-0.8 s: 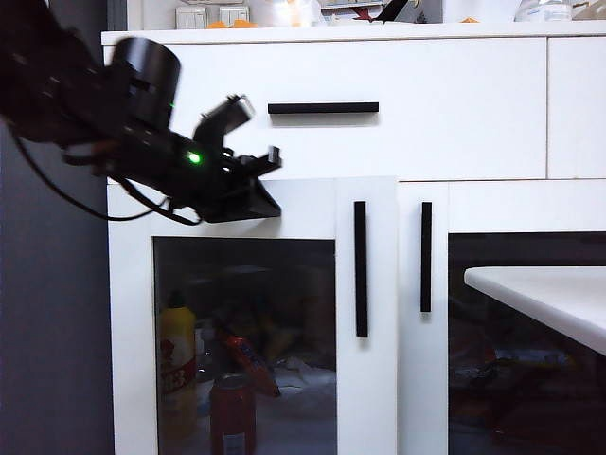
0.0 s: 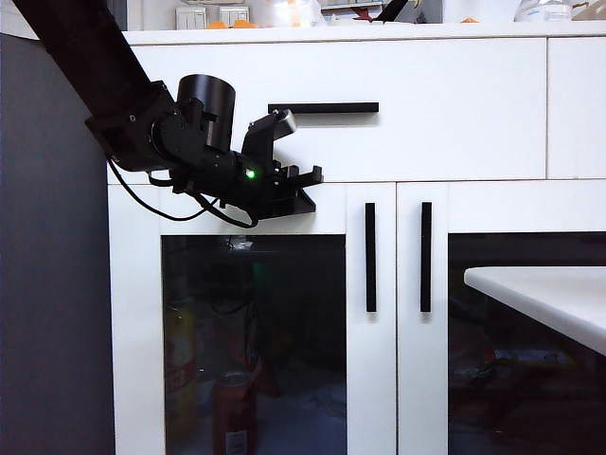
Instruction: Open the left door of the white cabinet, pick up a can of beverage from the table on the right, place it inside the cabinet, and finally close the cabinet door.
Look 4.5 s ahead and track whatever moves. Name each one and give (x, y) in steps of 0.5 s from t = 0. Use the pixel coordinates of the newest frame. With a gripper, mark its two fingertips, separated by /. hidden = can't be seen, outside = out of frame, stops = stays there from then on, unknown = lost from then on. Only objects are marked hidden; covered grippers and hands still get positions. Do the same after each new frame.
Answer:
robot's left gripper: (308, 208)/(309, 208) (298, 188)/(300, 188) outside outside outside outside outside outside outside outside
robot's right gripper: outside outside outside outside outside (569, 109)/(570, 109) (552, 200)/(553, 200) (553, 198)/(554, 199) outside outside

